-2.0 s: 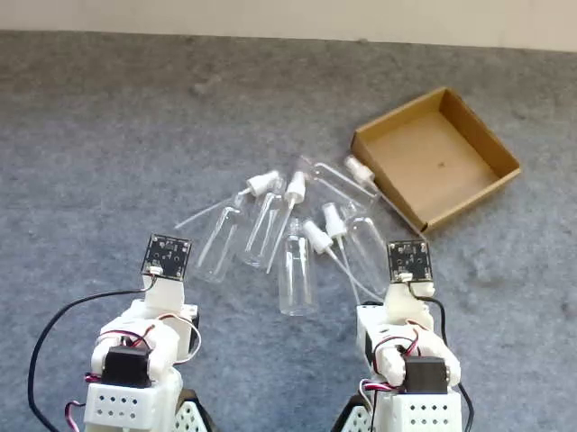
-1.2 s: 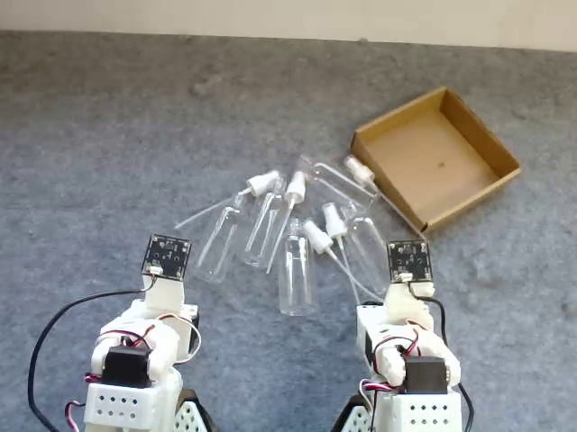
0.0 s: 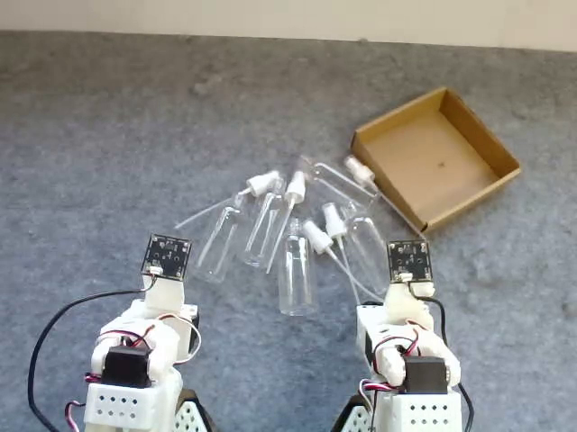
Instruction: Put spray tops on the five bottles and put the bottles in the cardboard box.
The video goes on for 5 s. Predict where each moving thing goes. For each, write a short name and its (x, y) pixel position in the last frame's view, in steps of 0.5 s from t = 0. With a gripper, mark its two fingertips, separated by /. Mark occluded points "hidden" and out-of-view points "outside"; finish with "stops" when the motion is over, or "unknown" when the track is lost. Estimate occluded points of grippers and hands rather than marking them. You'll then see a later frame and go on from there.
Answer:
right gripper: (375, 304)/(388, 304) (375, 304)/(388, 304) (375, 304)/(388, 304) (375, 304)/(388, 304) (375, 304)/(388, 304) (375, 304)/(388, 304) (370, 304)/(382, 304) (370, 304)/(382, 304) (365, 286)/(377, 284) (371, 280)/(382, 276) (389, 271)/(402, 267)

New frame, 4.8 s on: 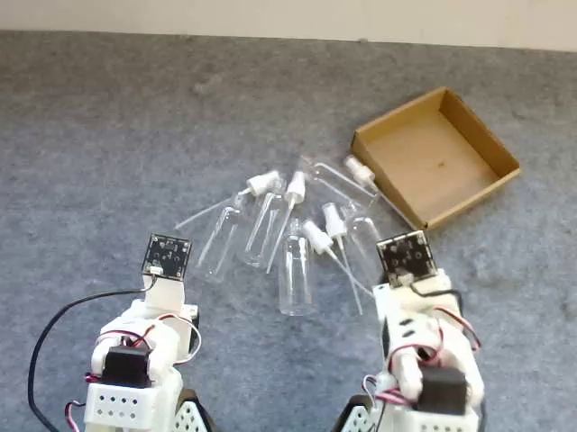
clear plastic bottle: (368, 251) (368, 251) (368, 251) (368, 251) (368, 251) (369, 251) (369, 250) (378, 246) (385, 245) (379, 261) (376, 257)
left gripper: (170, 315)/(182, 317) (170, 315)/(182, 317) (170, 315)/(182, 317) (170, 315)/(182, 317) (170, 315)/(182, 317) (170, 315)/(182, 317) (170, 315)/(182, 317) (170, 315)/(182, 317) (170, 315)/(182, 317) (166, 311)/(178, 314) (149, 291)/(160, 297)
right gripper: (384, 277)/(396, 274) (398, 261)/(412, 257) (370, 262)/(398, 249) (352, 263)/(389, 245) (348, 262)/(387, 244) (348, 260)/(386, 244) (350, 258)/(384, 243) (360, 252)/(395, 240) (367, 248)/(403, 238) (353, 249)/(393, 241) (351, 240)/(390, 233)

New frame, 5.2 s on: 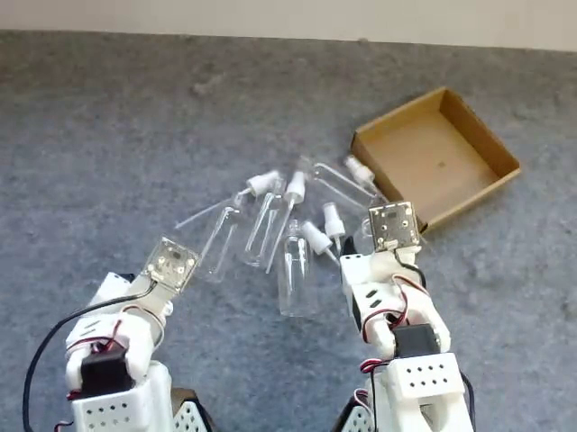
clear plastic bottle: (375, 256) (375, 256) (375, 258) (375, 258) (374, 257) (374, 257) (371, 257) (366, 257) (362, 257) (358, 258) (350, 259)
left gripper: (142, 283)/(153, 291) (146, 252)/(157, 262) (178, 222)/(189, 232) (209, 173)/(226, 188) (230, 168)/(254, 189) (242, 173)/(261, 192) (245, 170)/(260, 187) (244, 162)/(257, 178) (245, 142)/(258, 157) (244, 115)/(260, 130) (224, 128)/(242, 144)
right gripper: (350, 236)/(389, 229) (350, 237)/(389, 231) (350, 241)/(389, 233) (350, 240)/(389, 233) (349, 239)/(389, 231) (349, 239)/(389, 231) (346, 241)/(385, 232) (340, 243)/(380, 233) (336, 244)/(376, 234) (333, 244)/(372, 233) (325, 247)/(364, 234)

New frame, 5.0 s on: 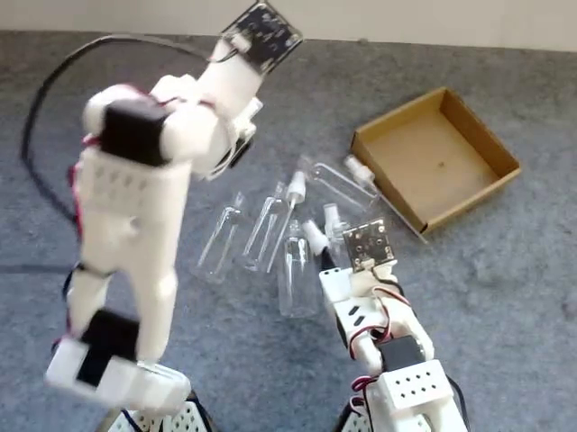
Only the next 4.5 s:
clear plastic bottle: (350, 259) (338, 258) (303, 247) (298, 247) stops
white spray top with tube: hidden hidden (173, 236) (187, 184) (213, 136) (223, 112) (235, 121) (253, 144) (269, 167) (284, 190)
left gripper: (224, 128)/(242, 144) (185, 195)/(209, 212) (157, 216)/(190, 241) (166, 171)/(207, 174) (186, 125)/(225, 114) (192, 101)/(232, 85) (205, 112)/(246, 99) (226, 135)/(266, 126) (243, 156)/(282, 152) (261, 177)/(298, 178)
right gripper: (325, 247)/(364, 234) (313, 248)/(352, 232) (269, 232)/(309, 203) (264, 235)/(304, 206) stops

